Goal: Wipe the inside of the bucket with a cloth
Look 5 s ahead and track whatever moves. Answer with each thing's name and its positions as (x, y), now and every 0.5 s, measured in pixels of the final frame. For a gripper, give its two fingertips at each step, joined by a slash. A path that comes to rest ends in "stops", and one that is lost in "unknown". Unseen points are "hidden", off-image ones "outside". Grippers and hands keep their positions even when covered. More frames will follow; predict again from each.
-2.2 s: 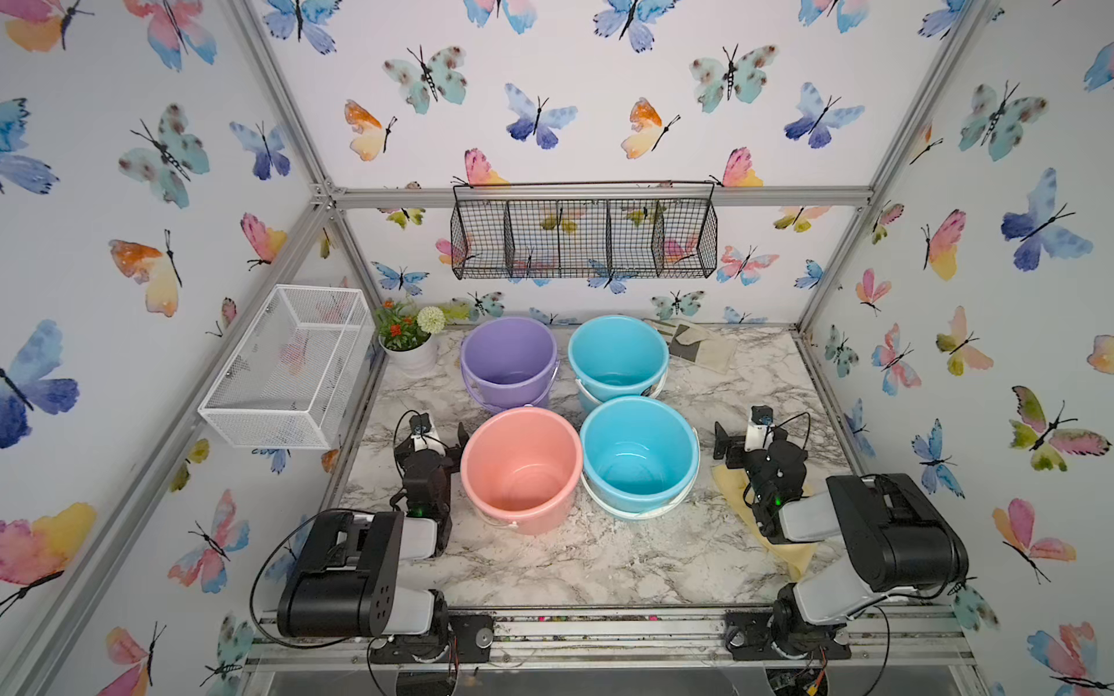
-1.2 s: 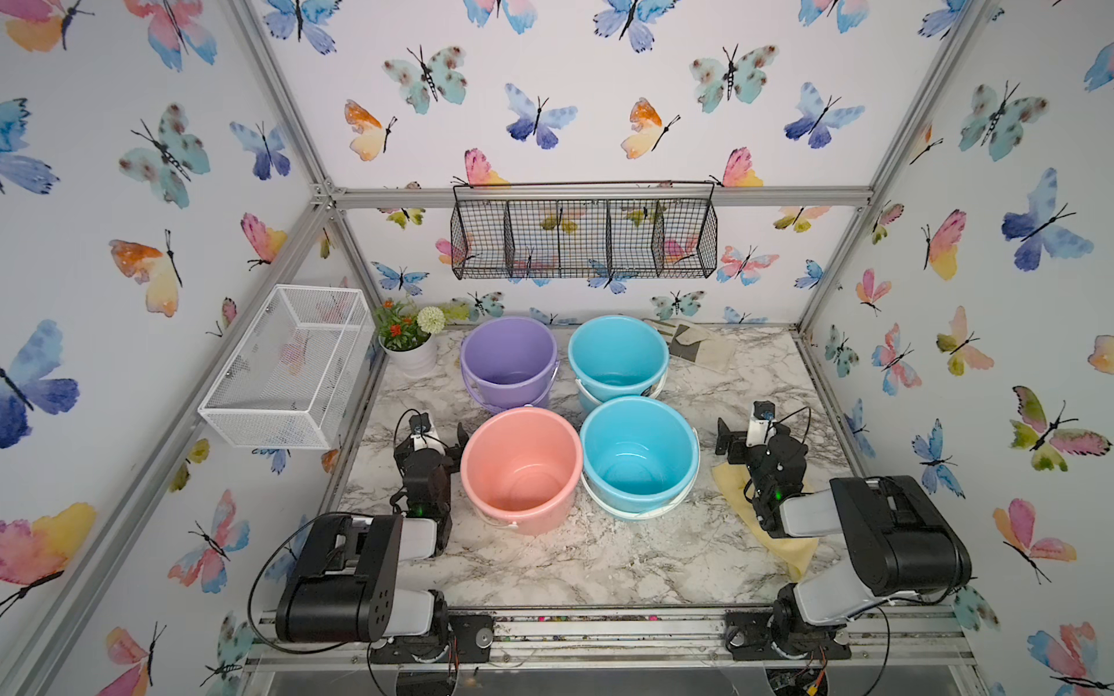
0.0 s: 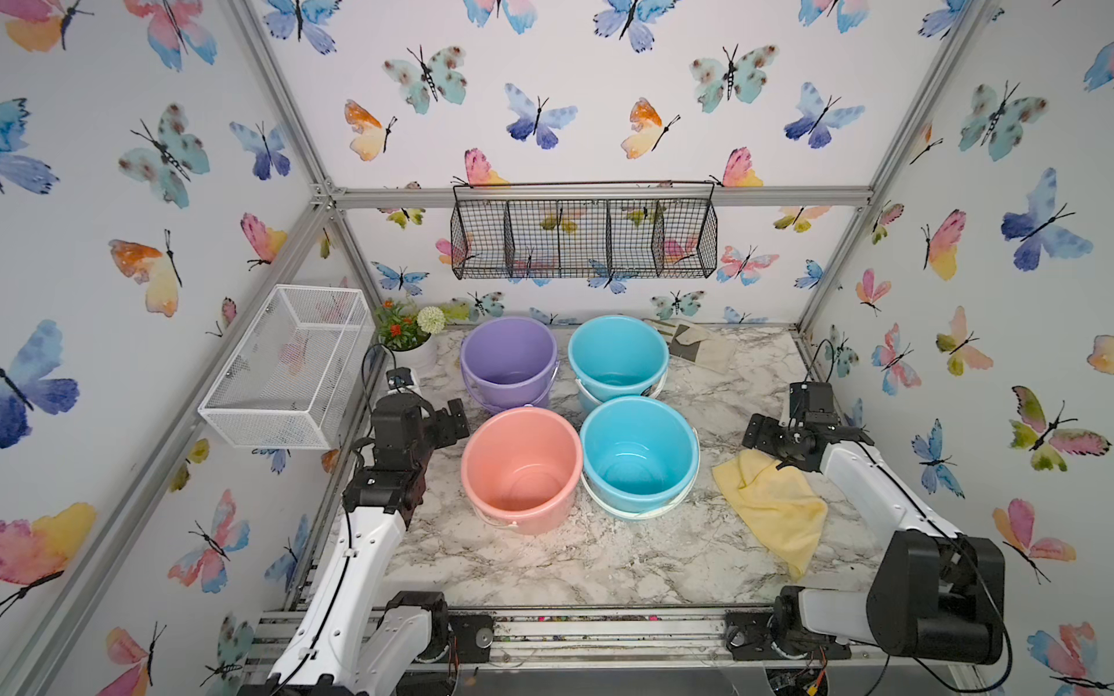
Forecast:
yellow cloth: (771, 506) (771, 506) (769, 502) (770, 494) (773, 488) (776, 487) (780, 481) (784, 455) (770, 402) (757, 346) (737, 344)
pink bucket: (522, 468) (522, 468) (522, 468) (522, 468) (522, 468) (517, 466) (506, 460) (489, 449) stops
robot's left gripper: (412, 413)/(457, 402) (414, 419)/(459, 408) (414, 419)/(459, 408) (439, 401)/(483, 395) (485, 423)/(527, 423) (460, 453)/(485, 450) (441, 450)/(449, 449) (413, 424)/(444, 416) (537, 399)/(559, 399) (584, 423)/(603, 424) (580, 401)/(600, 402)
robot's right gripper: (747, 434)/(785, 450) (759, 485)/(792, 517) (761, 495)/(774, 511) (771, 496)/(772, 497) (777, 464)/(778, 465) (778, 463)/(779, 464) (781, 459)/(782, 459) (788, 444)/(789, 444) (775, 404)/(776, 405) (767, 343)/(767, 343) (744, 340)/(744, 340)

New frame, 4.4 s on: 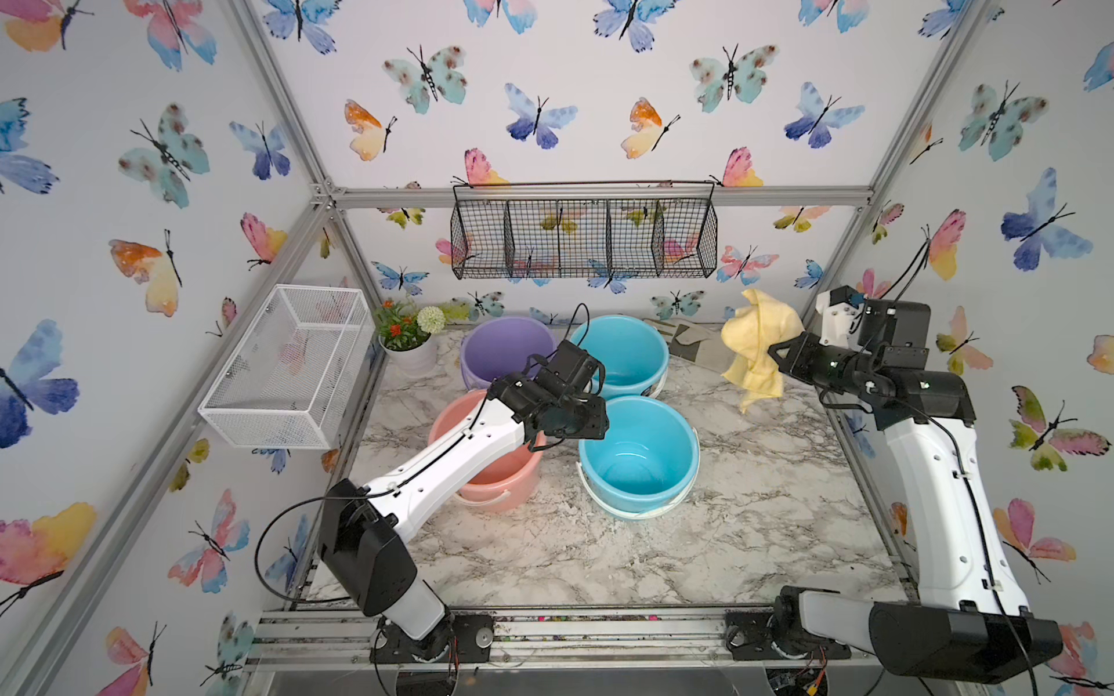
yellow cloth: (761, 346) (741, 345) (721, 343) (660, 387) (626, 449) (625, 468) (628, 467) (628, 469) (627, 479) (621, 485) (620, 472)
robot's left gripper: (584, 422)/(603, 422) (582, 413)/(601, 414) (565, 423)/(581, 425) (581, 434)/(584, 435) (584, 431)/(587, 431) (594, 437)/(597, 438) (596, 435)/(599, 436) (591, 438)/(594, 439) (587, 448)/(590, 449) (591, 449)/(594, 449) (596, 444)/(599, 445)
robot's right gripper: (770, 351)/(770, 351) (746, 338)/(747, 338) (735, 343)/(736, 344) (651, 396)/(651, 396) (625, 459)/(626, 459) (618, 476)/(619, 476) (622, 461)/(622, 461) (645, 451)/(645, 450) (645, 491)/(645, 491) (608, 505)/(608, 504) (608, 467)/(609, 466)

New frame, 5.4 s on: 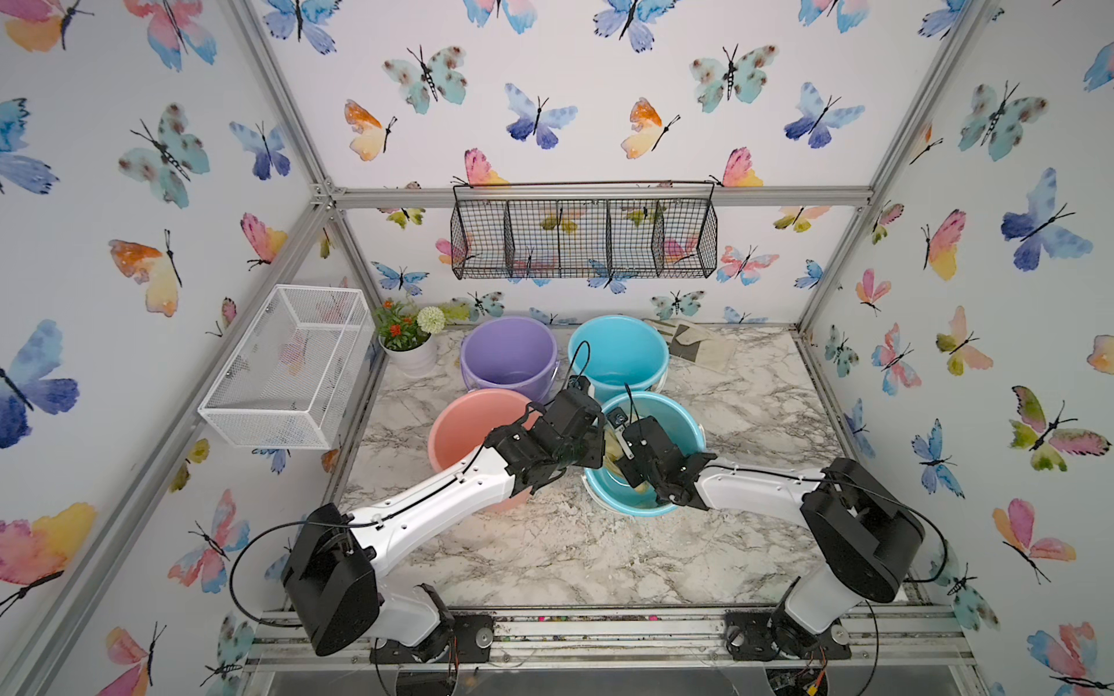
yellow cloth: (623, 458) (636, 479) (631, 487) (623, 477) (625, 471) (630, 474) (635, 477) (629, 483) (625, 481) (623, 465) (628, 457)
robot's right gripper: (629, 446)/(629, 446) (651, 473)/(652, 472) (625, 512)/(626, 512) (606, 492)/(606, 491) (612, 460)/(613, 459) (631, 448)/(632, 447) (653, 463)/(653, 462) (629, 502)/(629, 502) (608, 494)/(608, 494) (612, 457)/(613, 457) (636, 444)/(637, 444)

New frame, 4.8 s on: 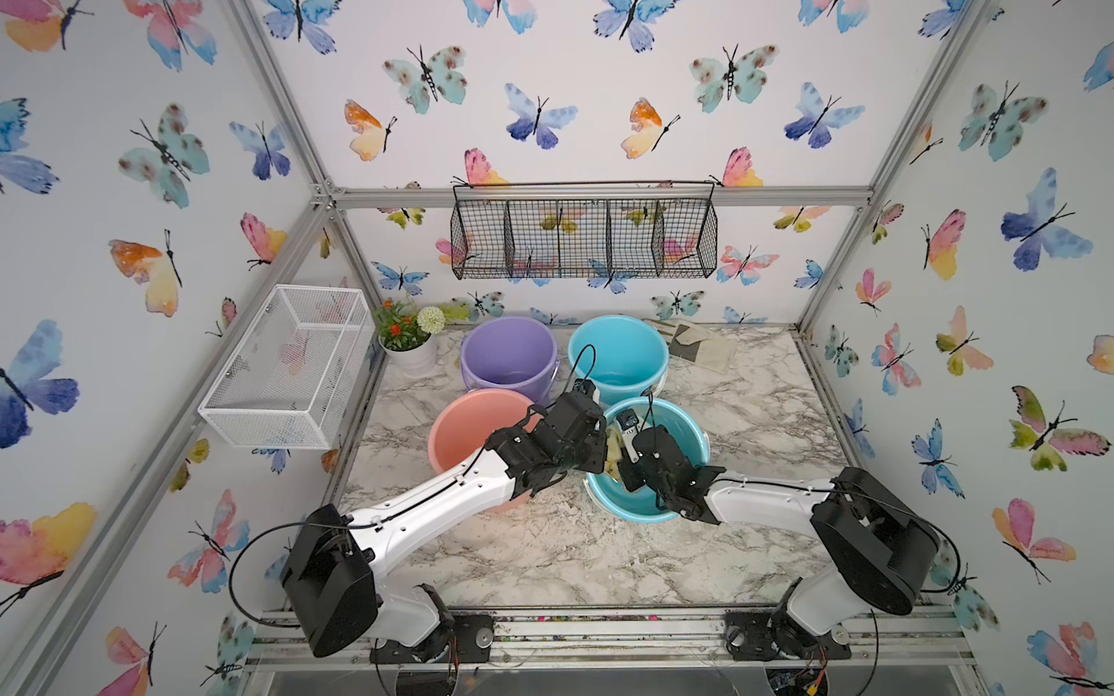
yellow cloth: (621, 456) (639, 458) (630, 482) (623, 477) (627, 463) (628, 465) (628, 445) (627, 462) (625, 478) (621, 480) (625, 466)
robot's right gripper: (624, 449)/(625, 448) (654, 451)/(654, 450) (638, 495)/(638, 495) (613, 491)/(613, 491) (623, 465)/(624, 465) (623, 467)/(624, 467) (623, 434)/(624, 434) (629, 435)/(629, 435) (629, 476)/(630, 475) (623, 474)/(623, 474) (644, 461)/(644, 460)

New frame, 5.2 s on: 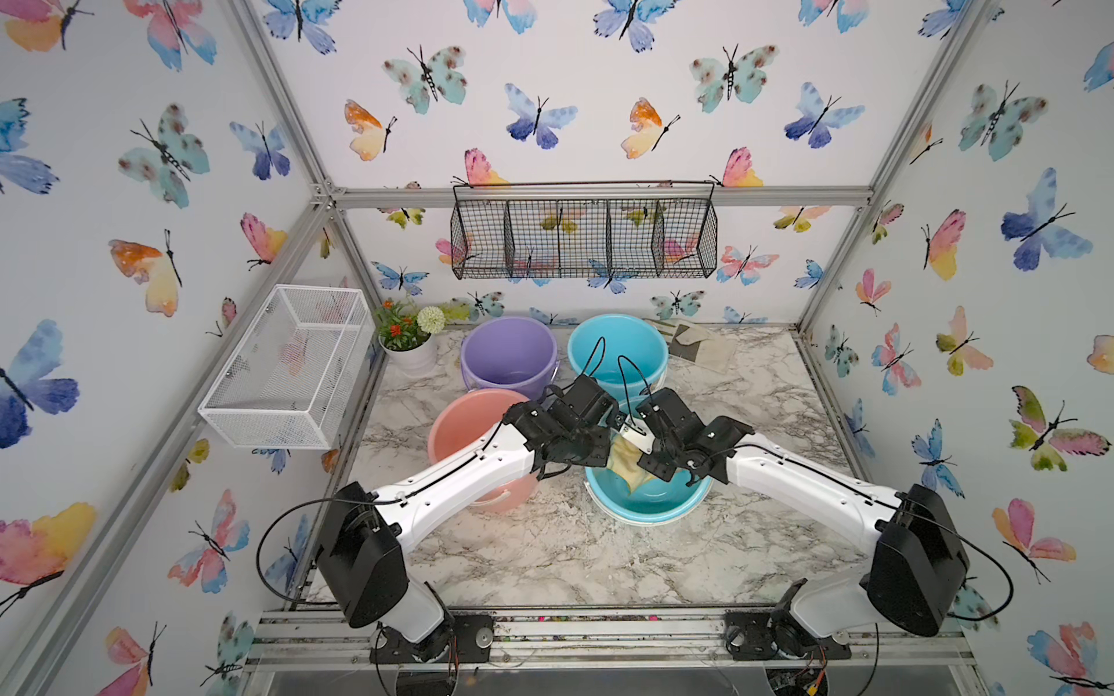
yellow cloth: (630, 459) (645, 454) (646, 466) (644, 483) (651, 491) (651, 489) (653, 487) (651, 485) (640, 493) (627, 496) (630, 489)
robot's right gripper: (649, 445)/(649, 444) (659, 428)/(660, 428) (670, 449)/(671, 448) (660, 460)/(660, 460) (650, 480)/(650, 480) (658, 482)/(658, 482) (666, 480)/(667, 479) (671, 485)/(671, 484) (655, 502)/(655, 501) (640, 506)/(640, 506) (645, 494)/(645, 493)

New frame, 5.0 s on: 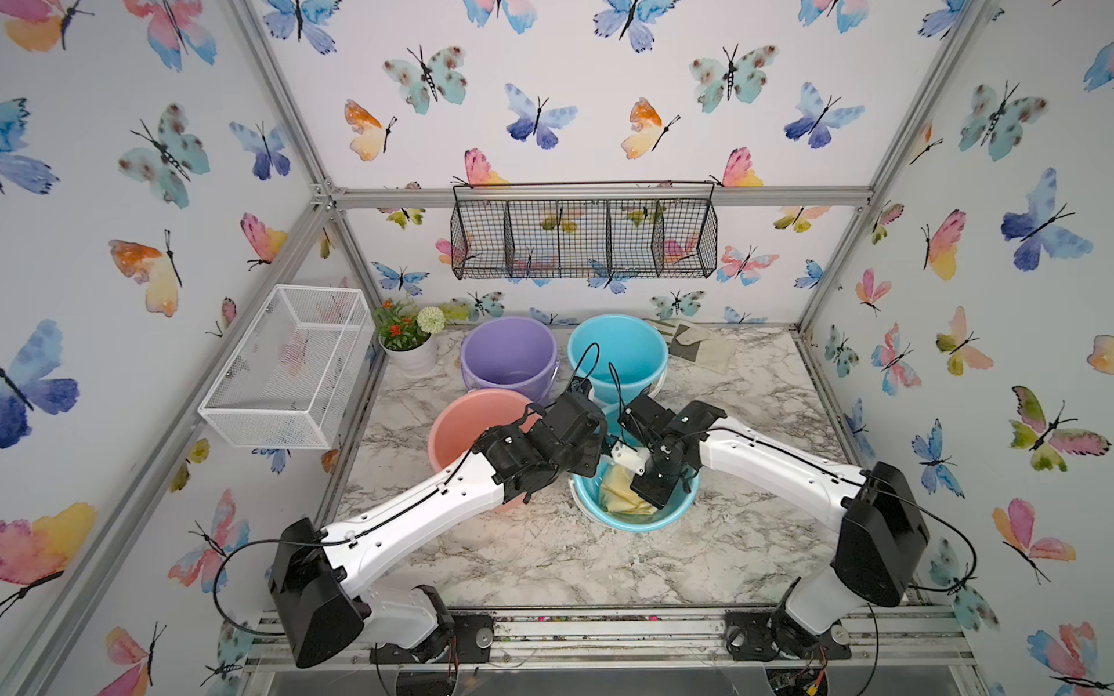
yellow cloth: (630, 489) (628, 475) (626, 487) (611, 489) (604, 482) (614, 491) (614, 489) (611, 489) stops
robot's right gripper: (645, 494)/(645, 493) (646, 475)/(646, 475) (648, 501)/(649, 501) (616, 505)/(616, 505) (605, 501)/(605, 501) (622, 502)/(623, 501) (622, 503)/(622, 503) (607, 505)/(607, 504) (594, 505)/(595, 505) (592, 504)/(592, 504) (596, 492)/(597, 492)

